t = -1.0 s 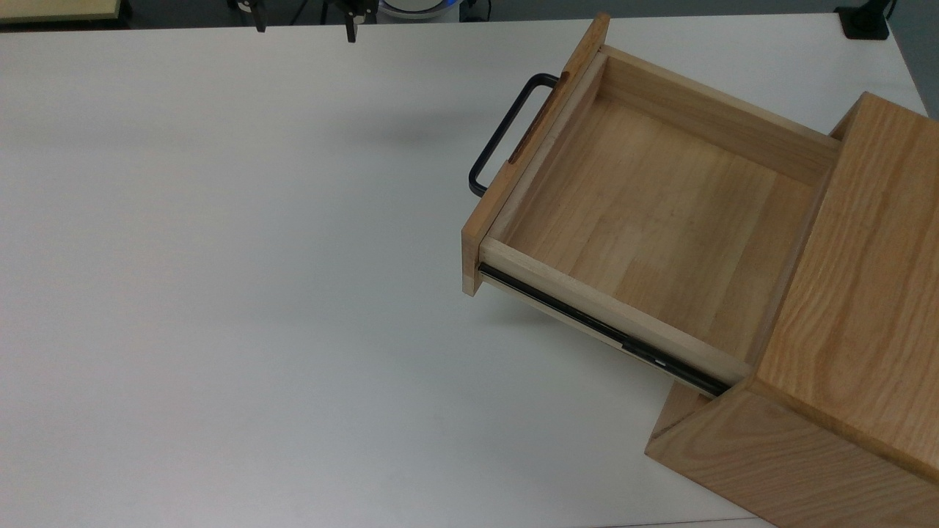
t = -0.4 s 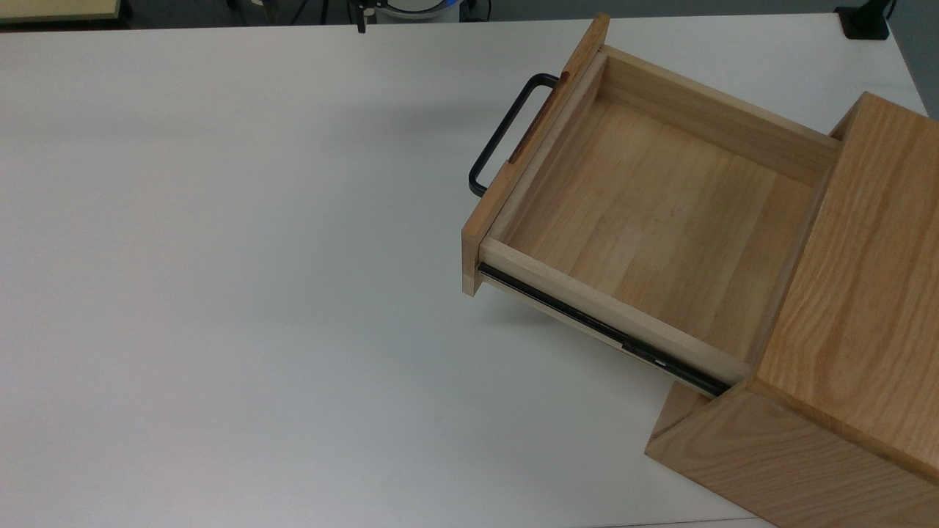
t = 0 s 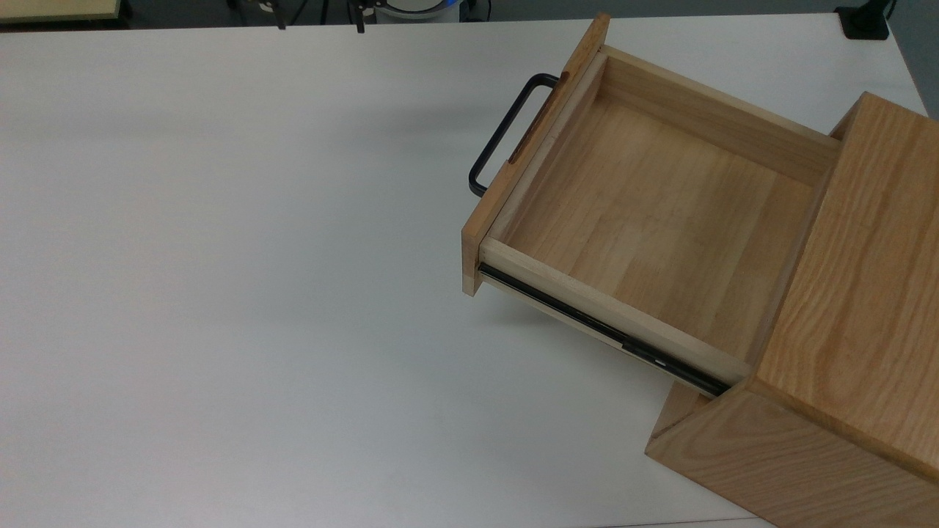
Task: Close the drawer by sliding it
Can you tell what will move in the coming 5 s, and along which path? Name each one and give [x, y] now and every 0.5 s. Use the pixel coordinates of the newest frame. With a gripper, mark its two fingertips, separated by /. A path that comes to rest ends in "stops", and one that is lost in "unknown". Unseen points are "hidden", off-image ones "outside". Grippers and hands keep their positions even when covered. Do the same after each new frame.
wooden drawer with black handle: [651, 214] [651, 214] [651, 214] [662, 220] [741, 256] [830, 298] [880, 321] [898, 330] stops
black robot gripper: [282, 28]/[361, 32] [327, 40]/[346, 34] [403, 105]/[411, 97] [490, 157]/[495, 150] [570, 194]/[576, 187] [655, 236]/[659, 229] [702, 255]/[707, 247] [720, 259]/[724, 251] [669, 213]/[673, 207] [550, 150]/[555, 144] outside

